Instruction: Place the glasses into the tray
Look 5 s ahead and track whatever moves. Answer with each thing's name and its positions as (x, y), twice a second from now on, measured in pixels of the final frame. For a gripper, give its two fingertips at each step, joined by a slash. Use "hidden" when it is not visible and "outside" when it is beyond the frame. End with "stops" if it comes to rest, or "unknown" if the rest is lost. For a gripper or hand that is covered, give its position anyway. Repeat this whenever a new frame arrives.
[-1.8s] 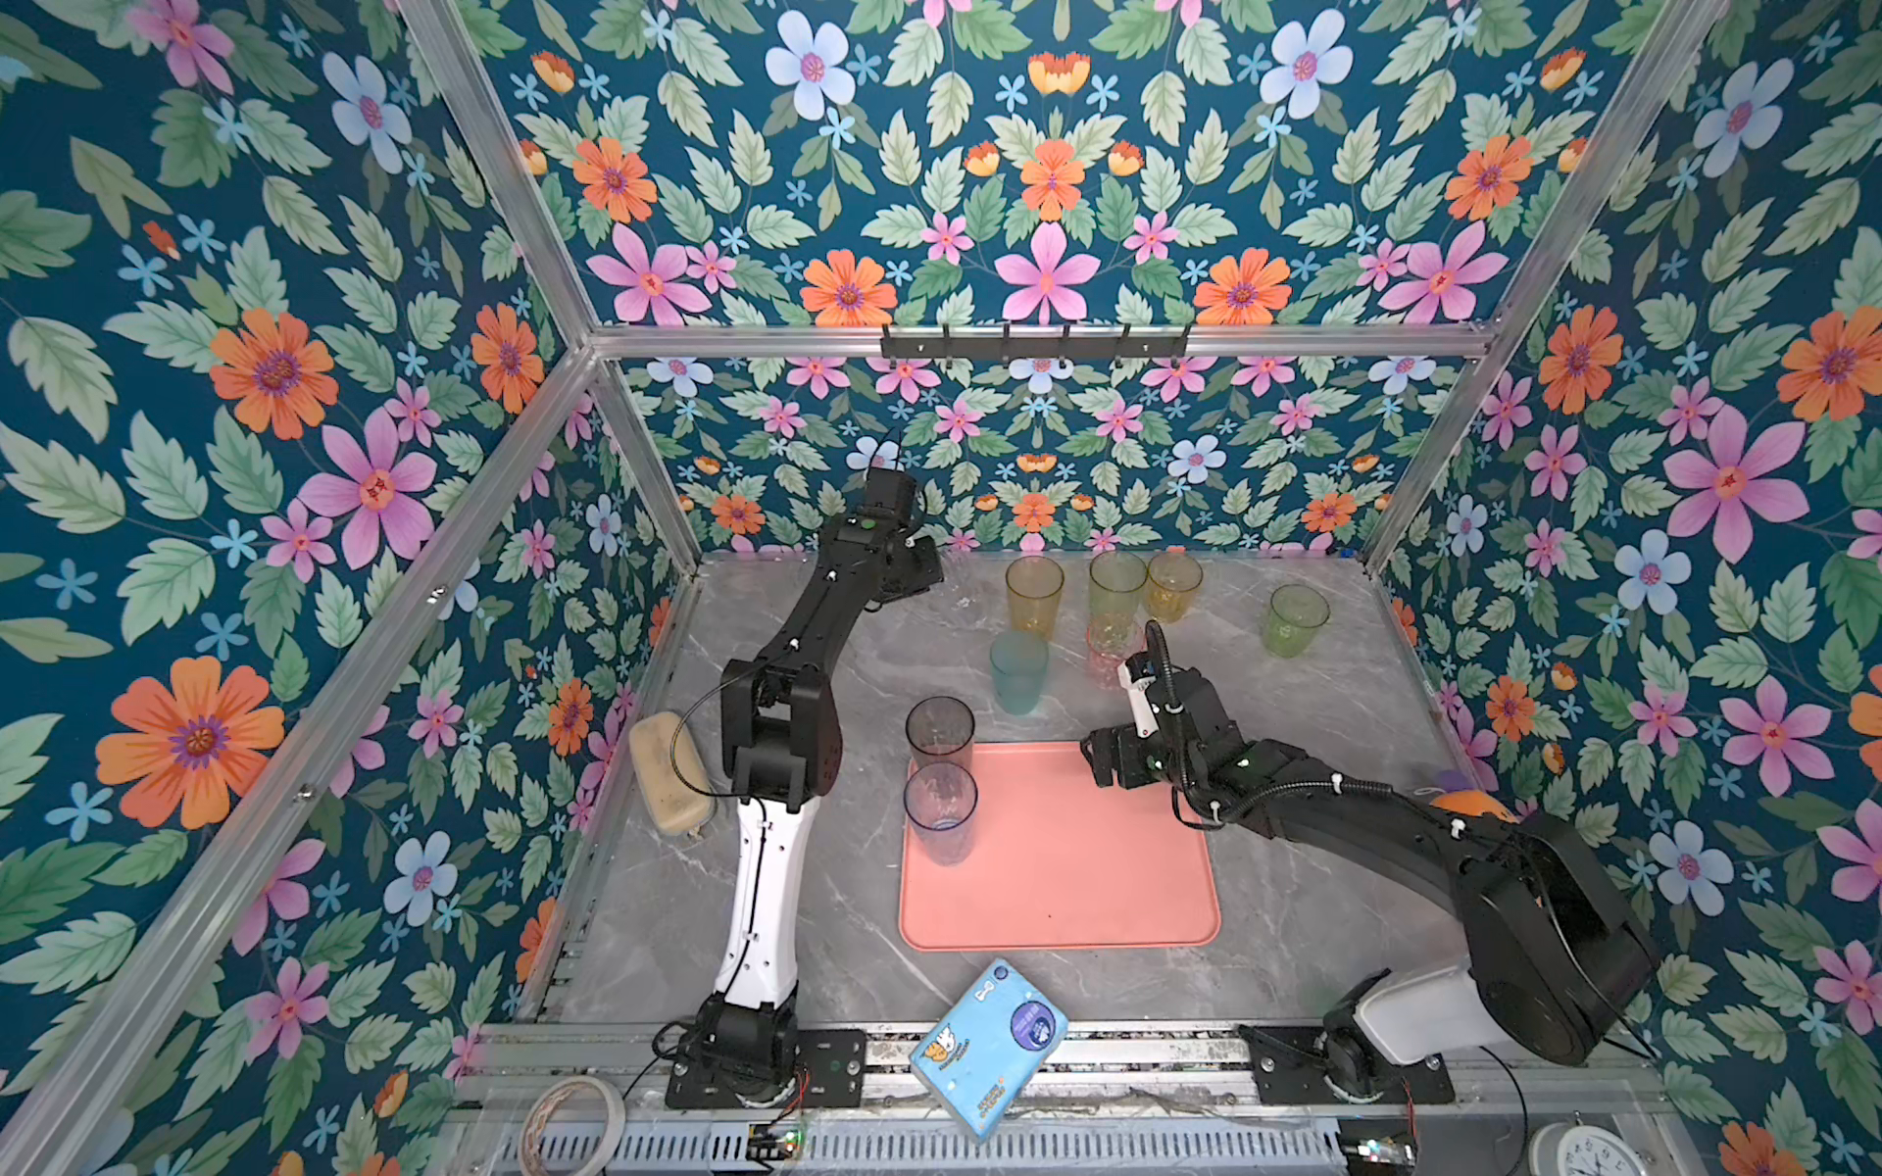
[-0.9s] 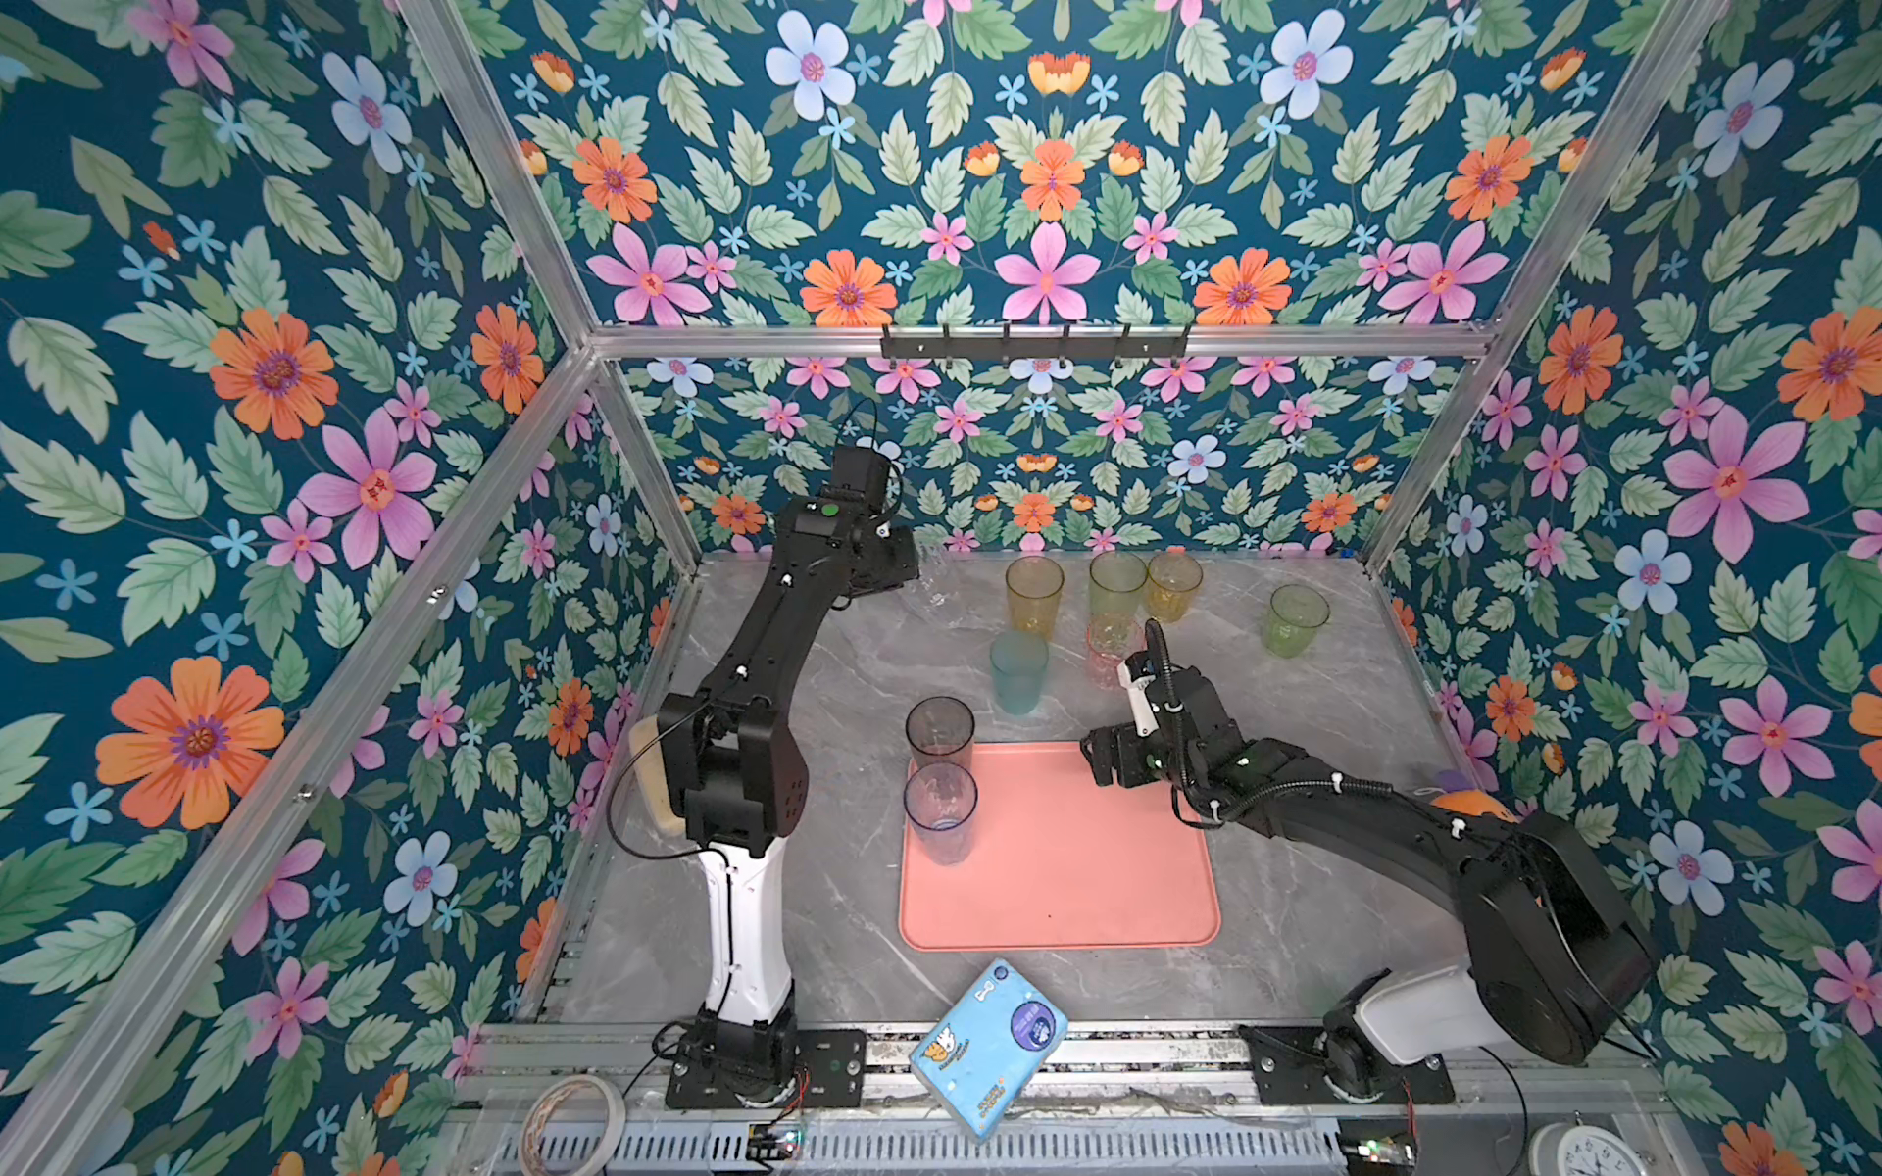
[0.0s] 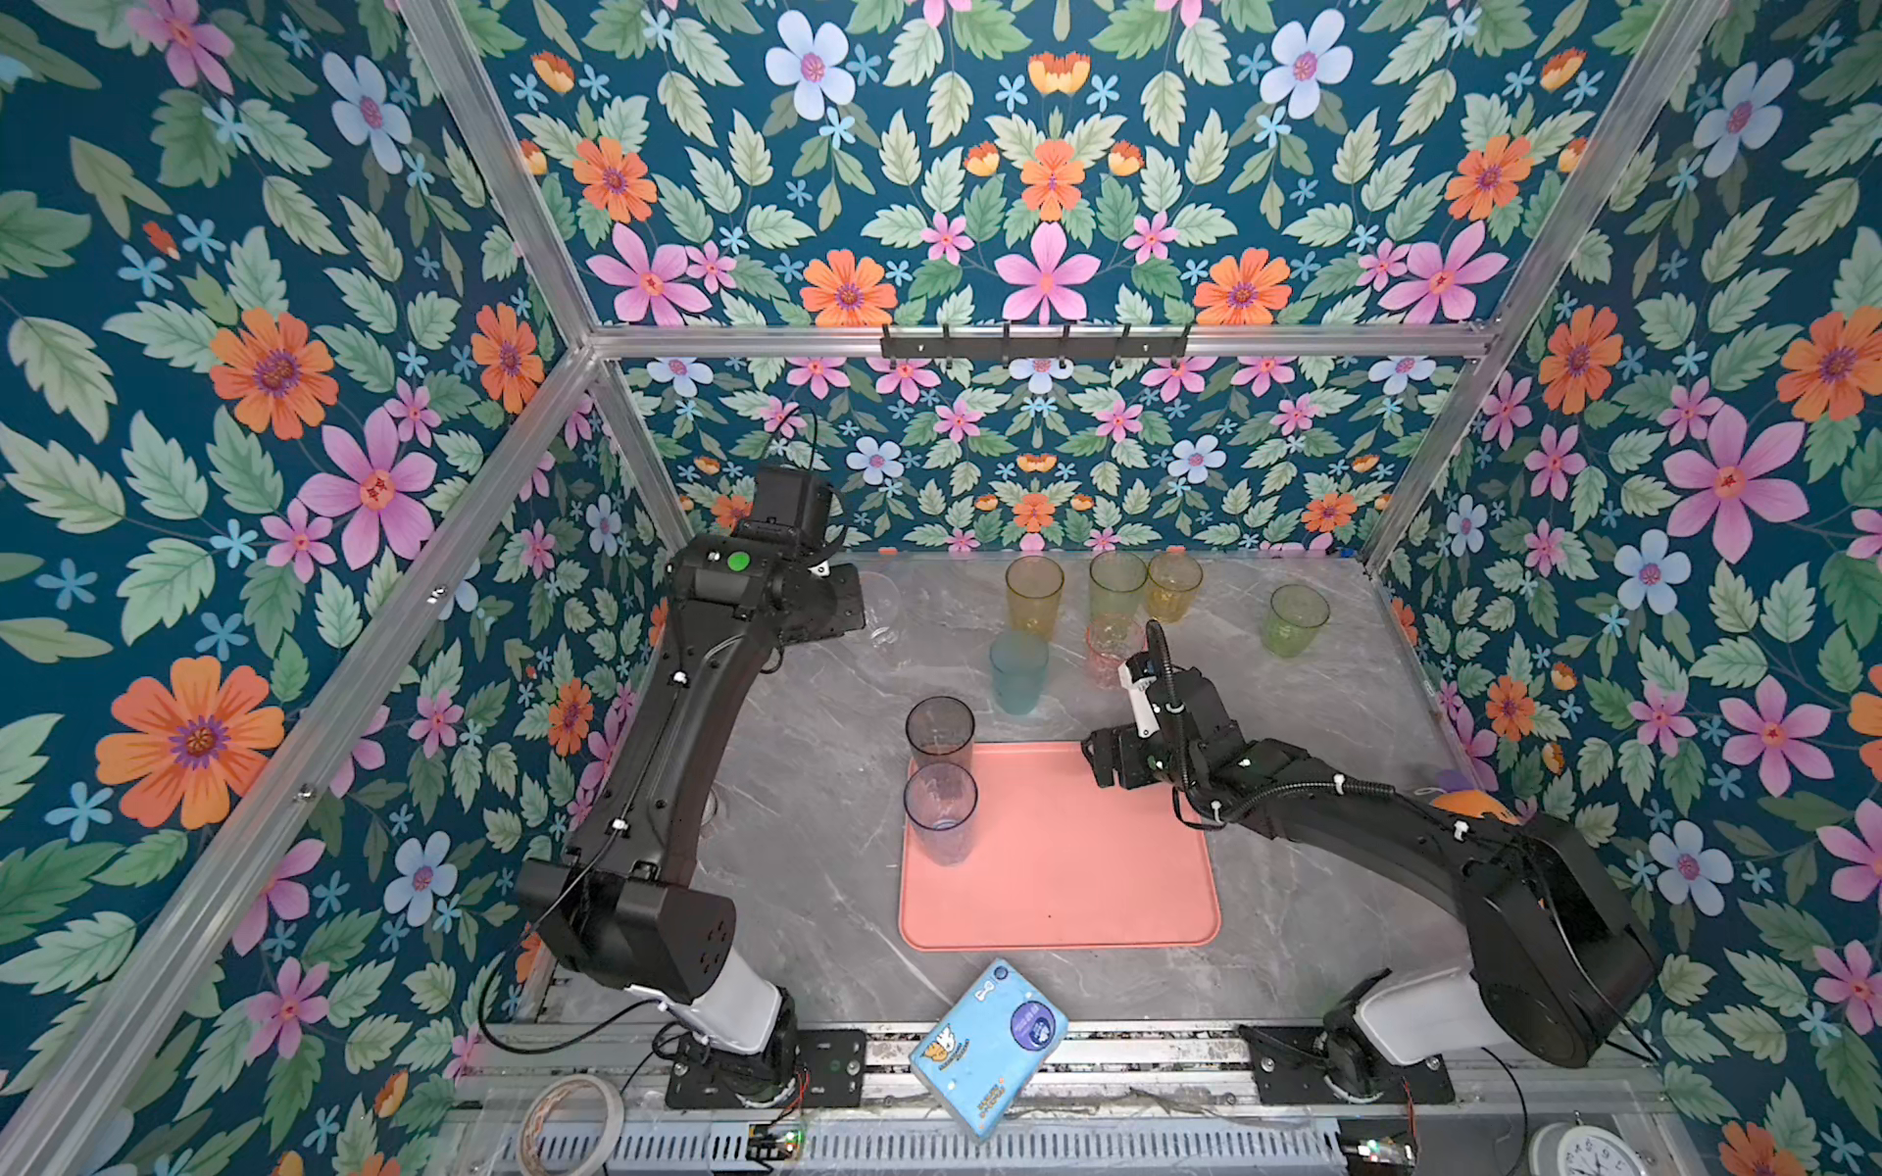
clear glass: (879, 638) (855, 699) (840, 768) (861, 840) (886, 866) (924, 877) (938, 882) stops
left gripper: (853, 623)/(862, 626) (828, 682)/(837, 685) (814, 753)/(823, 756) (829, 828)/(838, 831) (856, 864)/(865, 867) (906, 863)/(915, 868) (923, 861)/(932, 867) (926, 861)/(938, 870) (923, 853)/(941, 879) (919, 810)/(938, 837) (909, 717)/(929, 741)

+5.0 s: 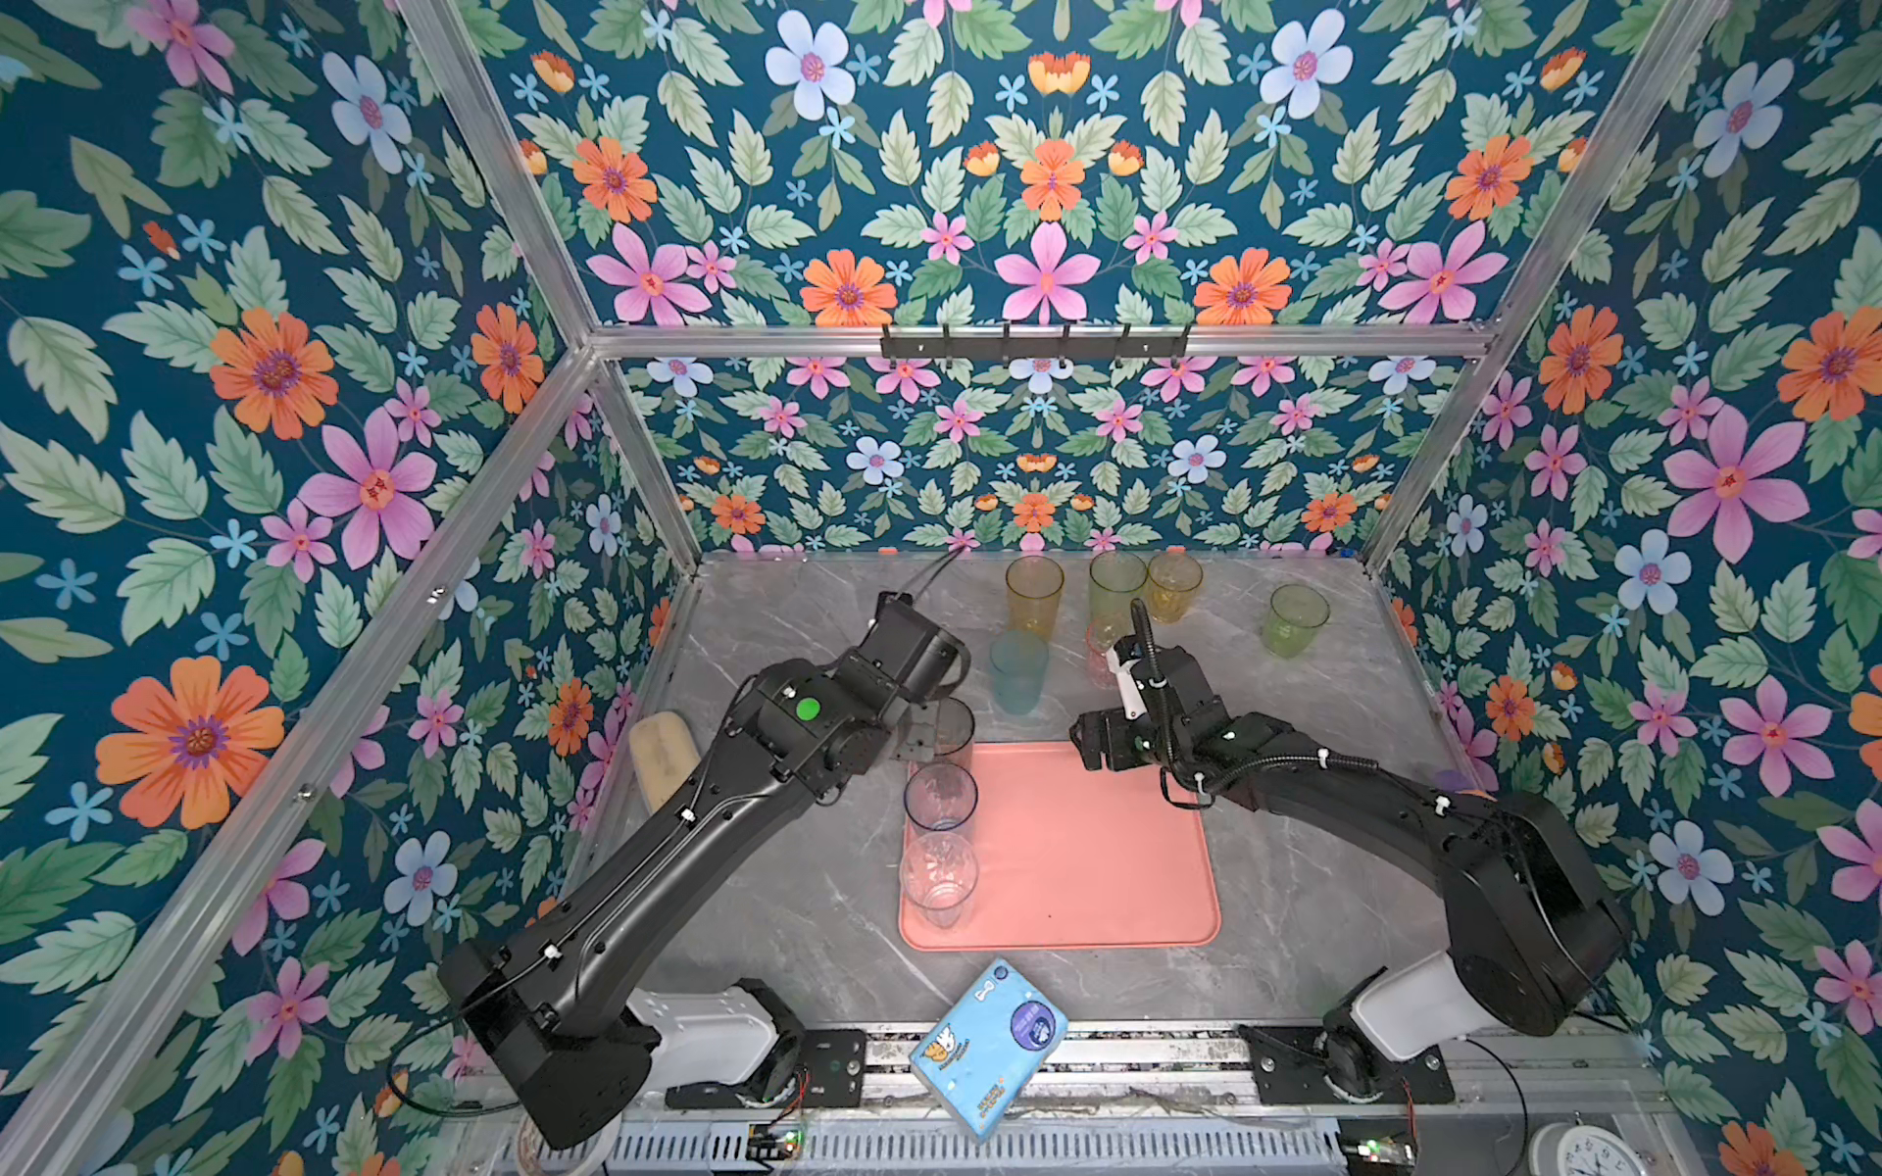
left gripper: (909, 717)/(929, 741) (867, 694)/(891, 711) (856, 720)/(879, 735) (847, 738)/(870, 753) (844, 748)/(868, 760) (844, 752)/(869, 763) (844, 754)/(870, 765) (844, 756)/(870, 768) (844, 765)/(870, 777) (844, 774)/(870, 786) (844, 783)/(870, 795)
right gripper: (1085, 764)/(1070, 729) (1082, 709)/(1073, 673) (1064, 653)/(1062, 617) (1032, 606)/(1032, 573) (1030, 598)/(1035, 568) (1027, 597)/(1033, 567) (1028, 597)/(1034, 570) (1033, 597)/(1038, 577) (1039, 598)/(1041, 584) stops

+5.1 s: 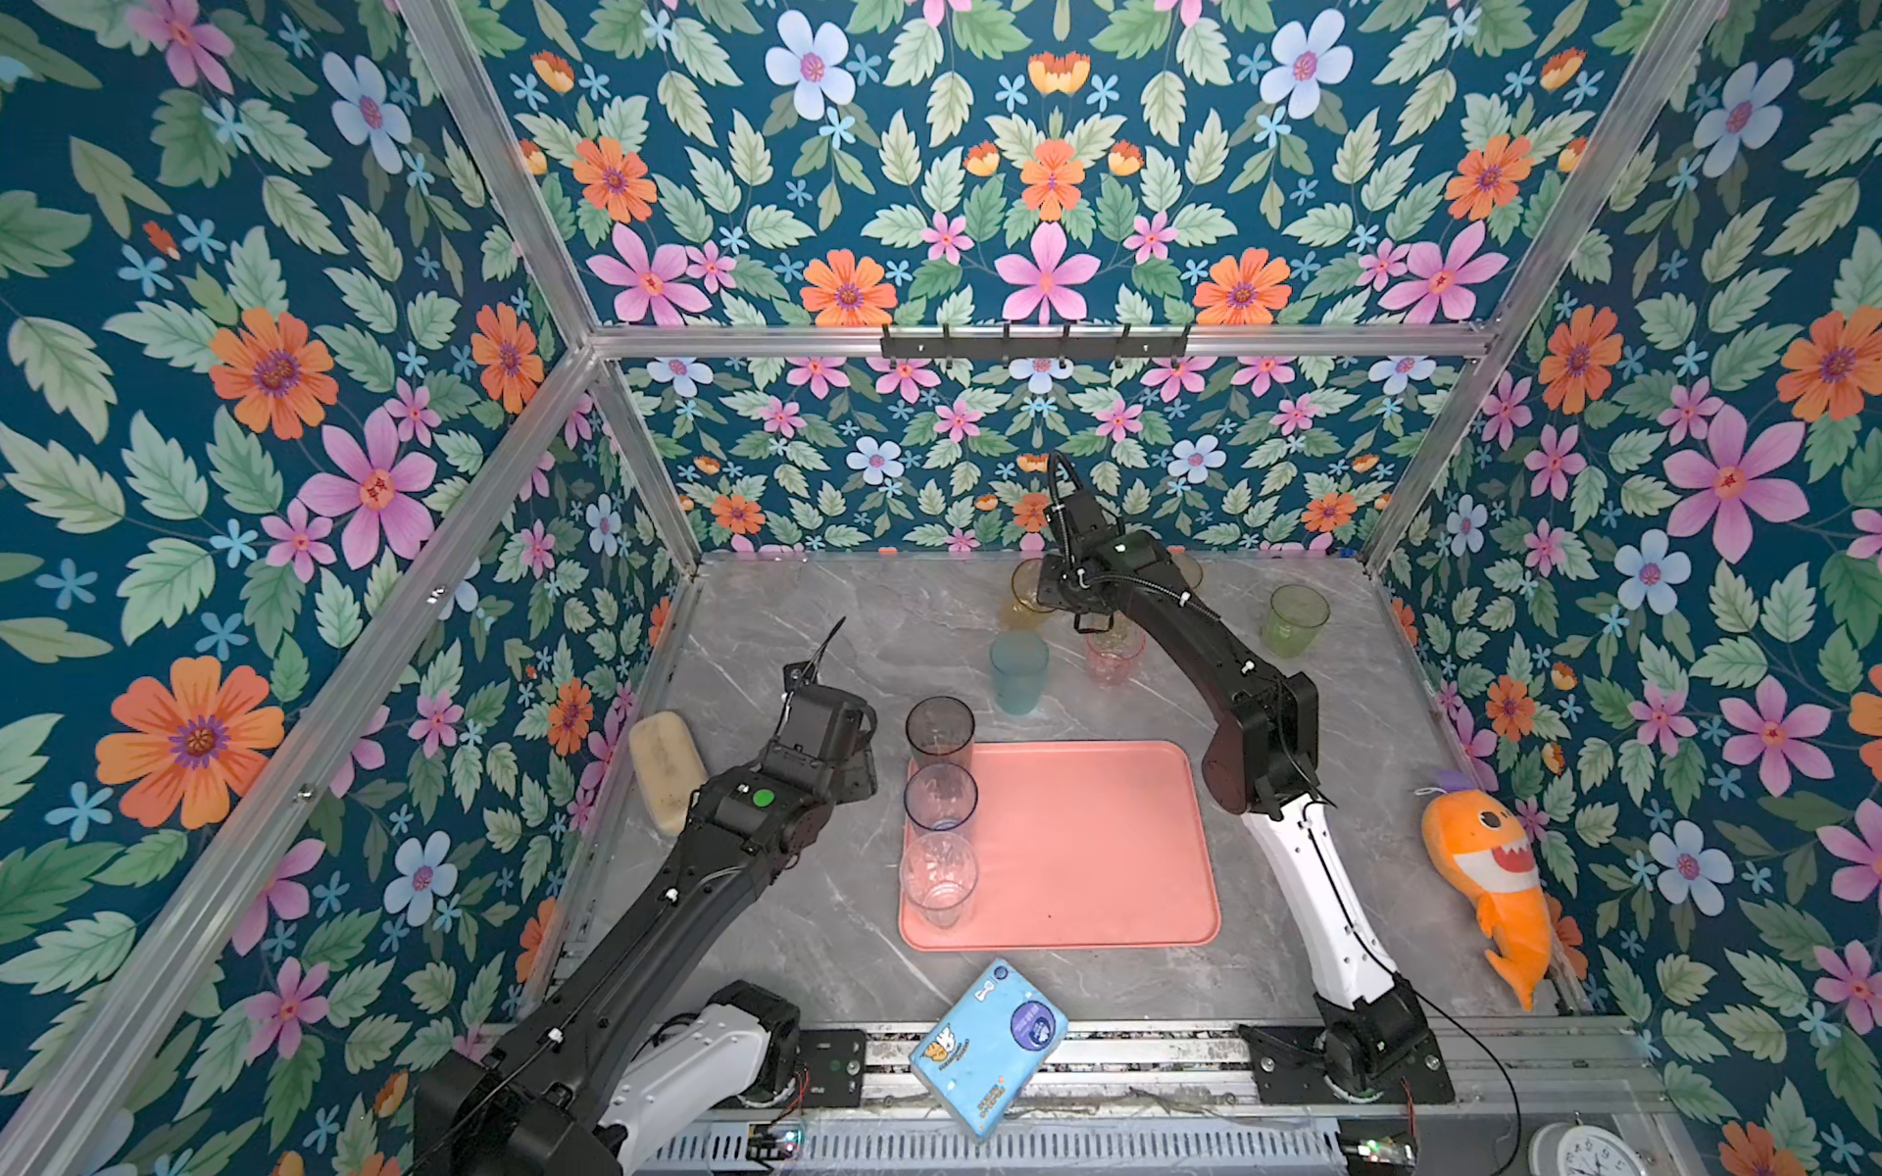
tall yellow glass: (1032, 594) (1035, 585) (1044, 567) (1050, 582) (1048, 632) (1039, 686) (1034, 732) (1041, 744) stops
right gripper: (1041, 603)/(1044, 594) (1047, 594)/(1050, 585) (1059, 576)/(1062, 567) (1064, 591)/(1067, 582) (1065, 637)/(1064, 628) (1057, 690)/(1055, 681) (1051, 734)/(1048, 725) (1056, 741)/(1053, 732) (1056, 744)/(1053, 735) (1056, 744)/(1052, 730) (1053, 737)/(1046, 711)

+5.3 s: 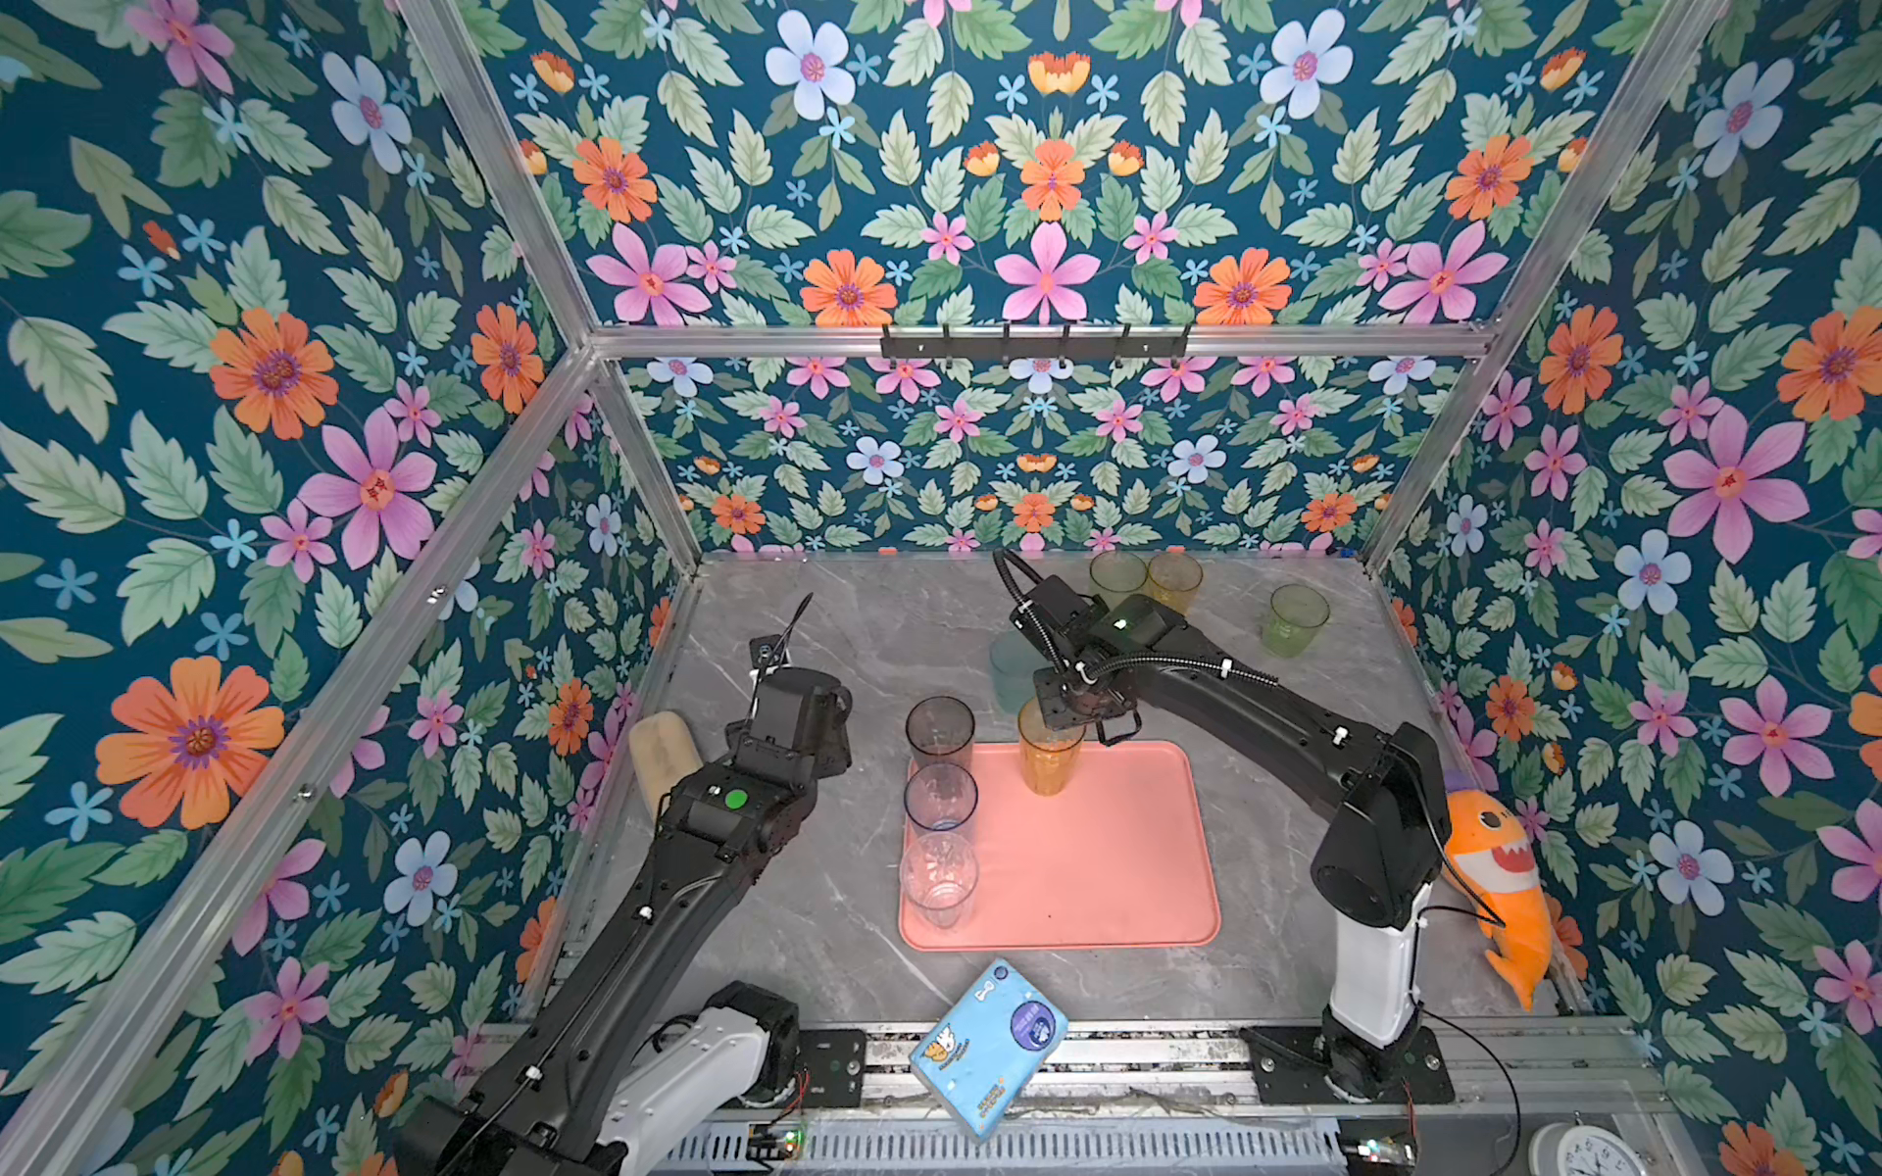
teal glass: (1017, 670) (1017, 670) (1017, 670) (1017, 670) (1017, 670) (1017, 670) (1016, 670) (1013, 669) (1014, 662) (1024, 645) (1045, 629)
right gripper: (1050, 726)/(1041, 694) (1040, 694)/(1031, 661) (1029, 661)/(1020, 629) (1032, 653)/(1023, 623) (1023, 664)/(1017, 632) (1021, 662)/(1015, 636) (1019, 661)/(1015, 645) (1017, 660)/(1015, 650) (1023, 653)/(1020, 644) (1036, 638)/(1033, 629) (1059, 628)/(1056, 619)

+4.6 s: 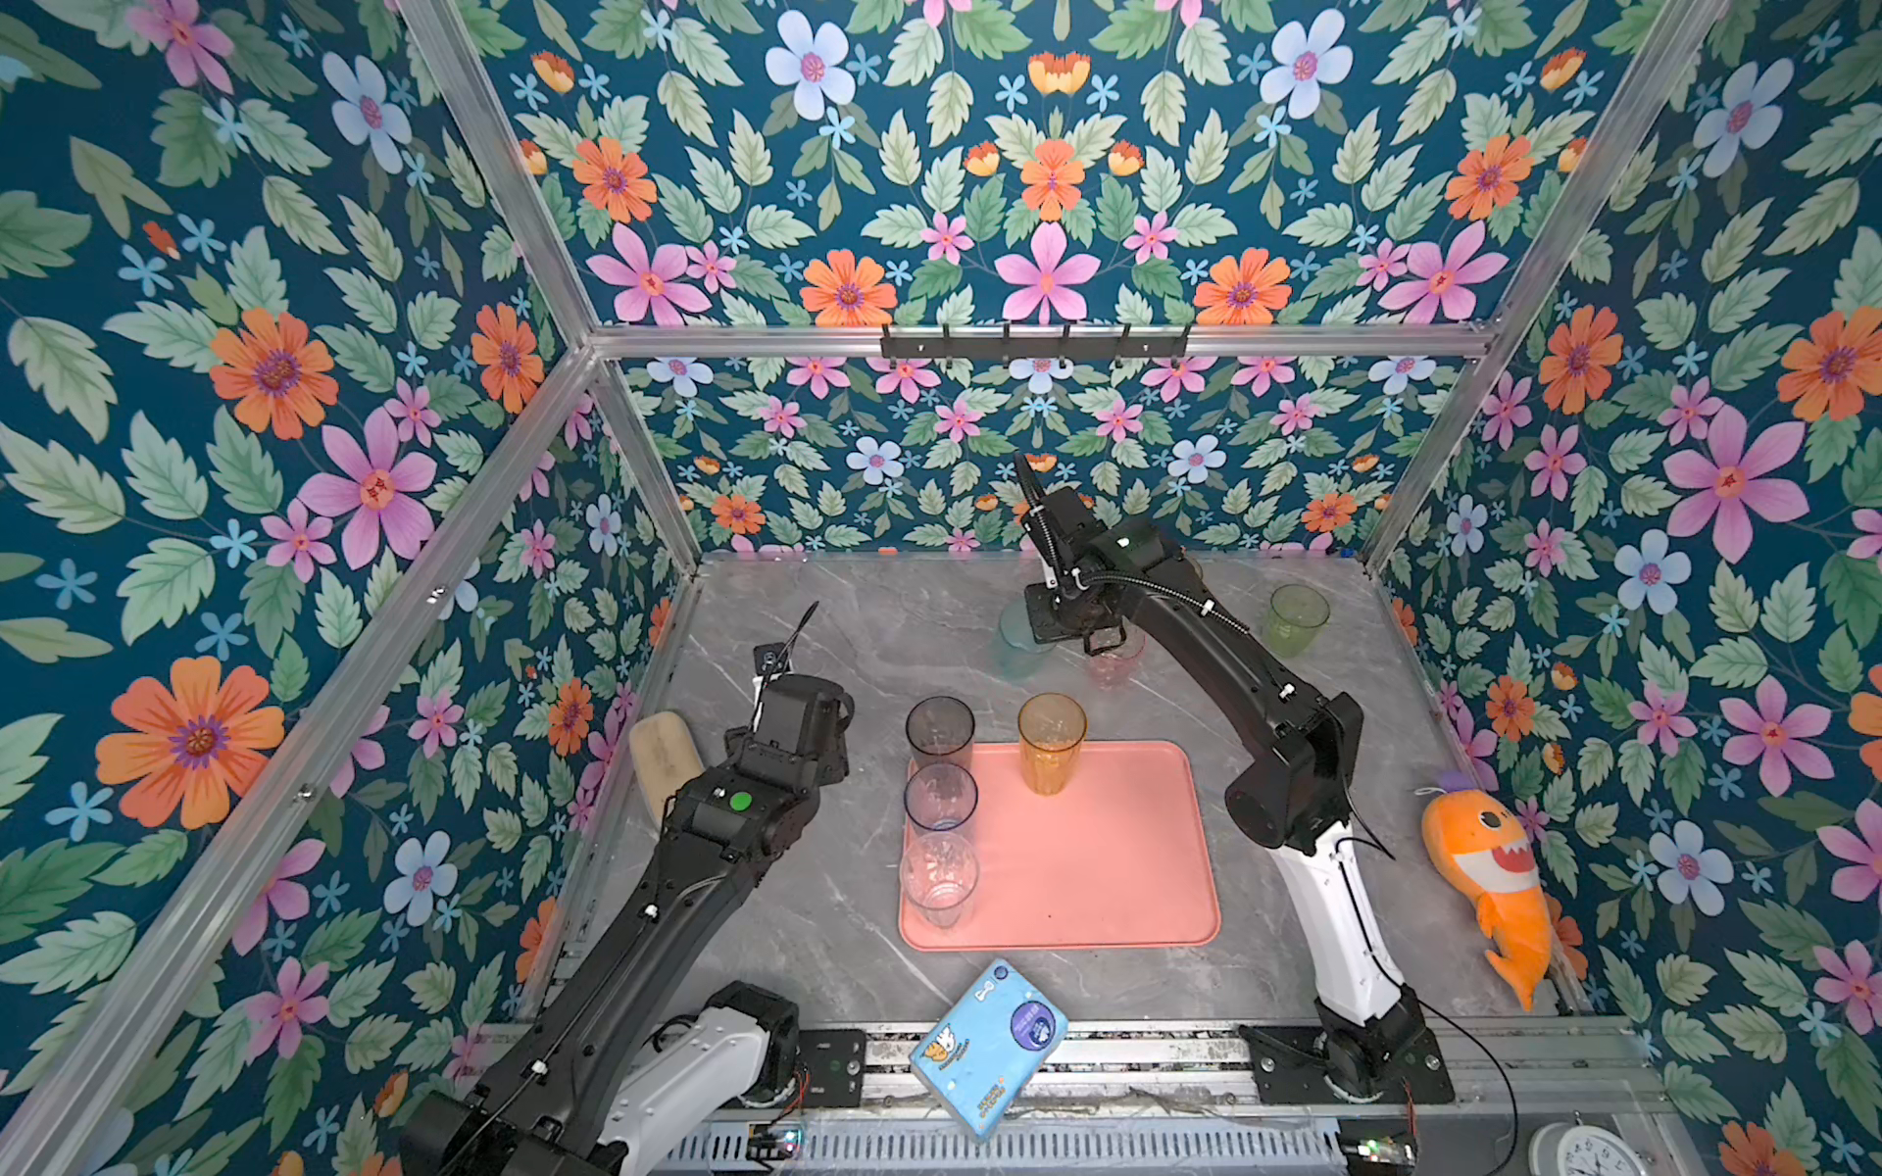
teal glass: (1026, 641) (1050, 626) (1085, 632) (1138, 661) (1165, 735) (1126, 785) (1088, 802) (1068, 810) stops
right gripper: (1038, 635)/(1035, 626) (1064, 626)/(1062, 617) (1100, 638)/(1097, 629) (1150, 673)/(1147, 664) (1179, 744)/(1176, 735) (1147, 797)/(1144, 788) (1111, 807)/(1108, 798) (1090, 811)/(1087, 803) (1078, 812)/(1076, 803) stops

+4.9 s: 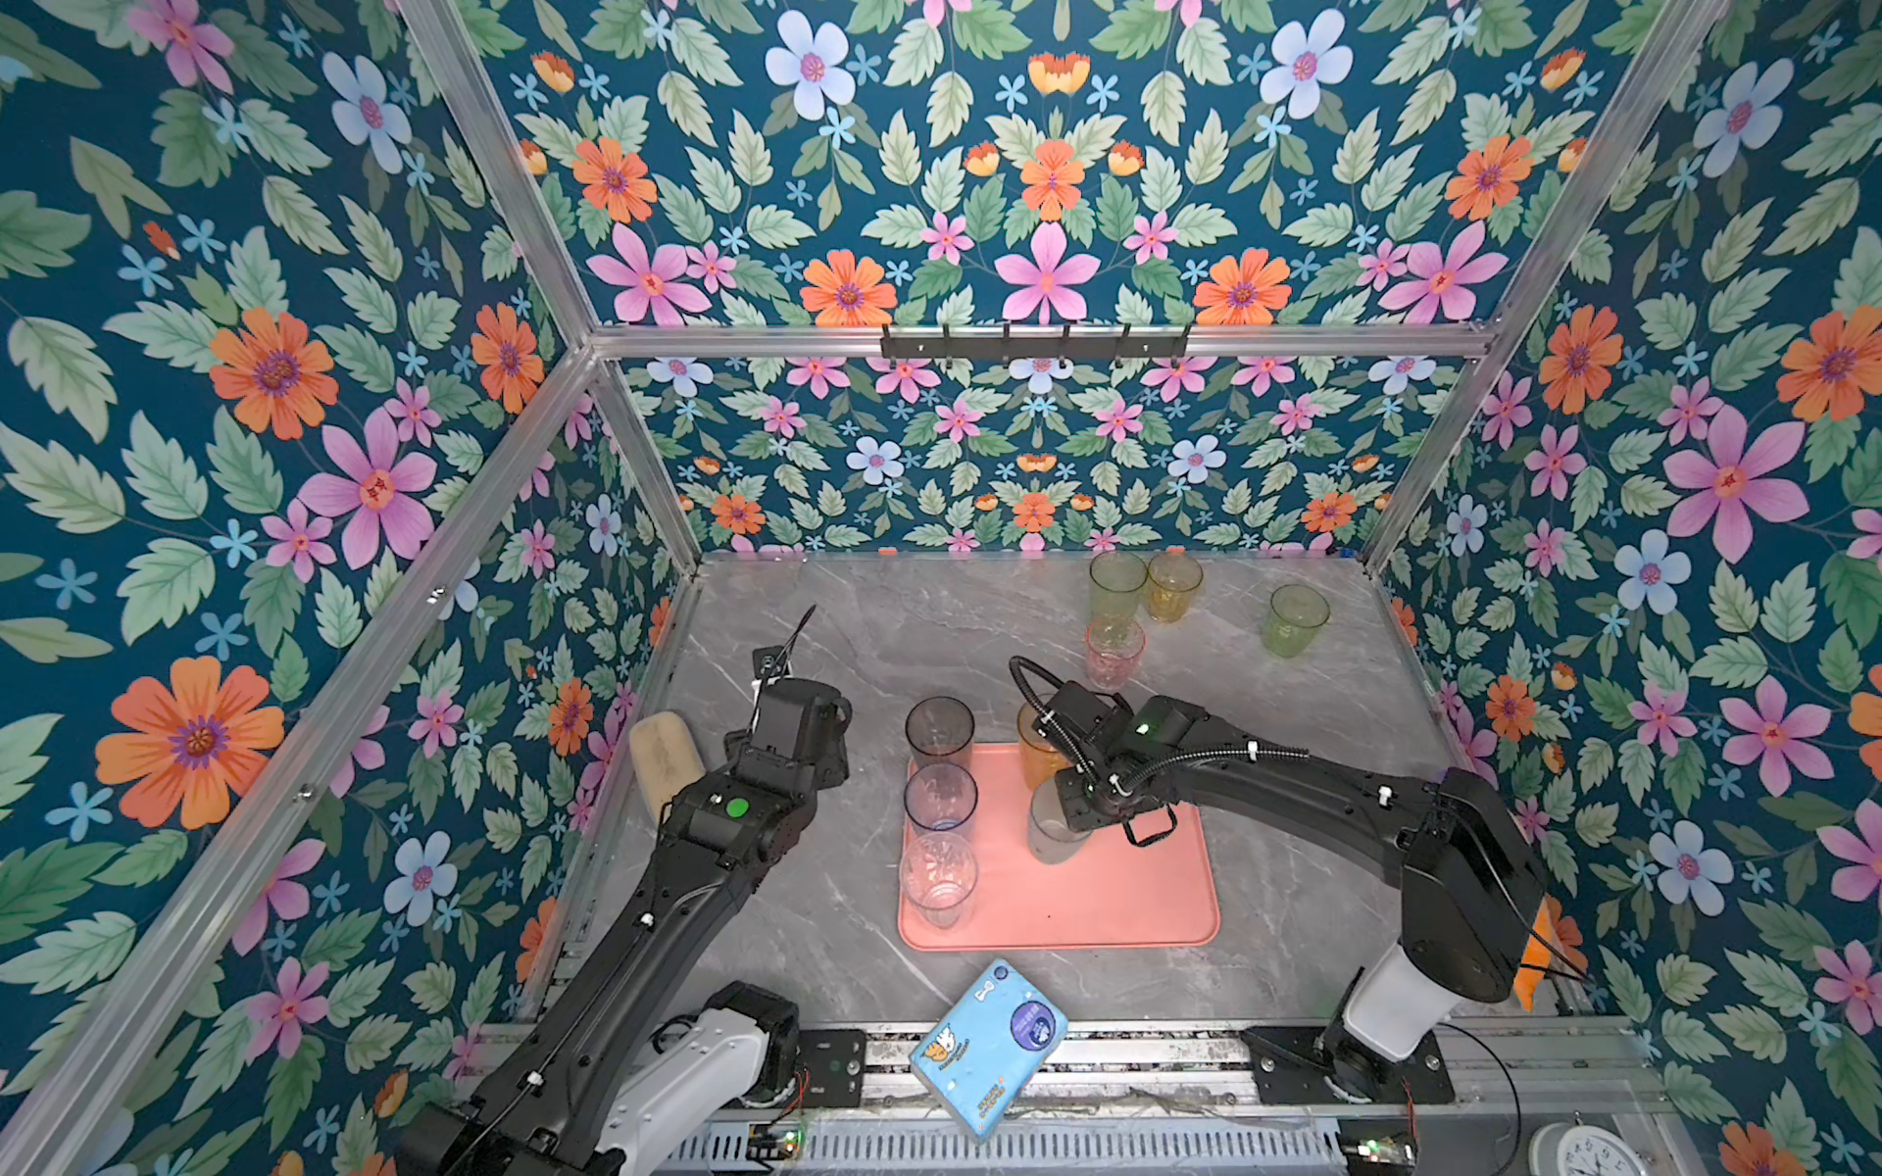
right gripper: (1070, 820)/(1064, 800) (1070, 816)/(1061, 784) (1076, 794)/(1066, 755) (1090, 750)/(1080, 709) (1119, 674)/(1111, 636) (1142, 616)/(1138, 582) (1147, 579)/(1147, 547) (1138, 579)/(1144, 547) (1133, 584)/(1139, 552) stops

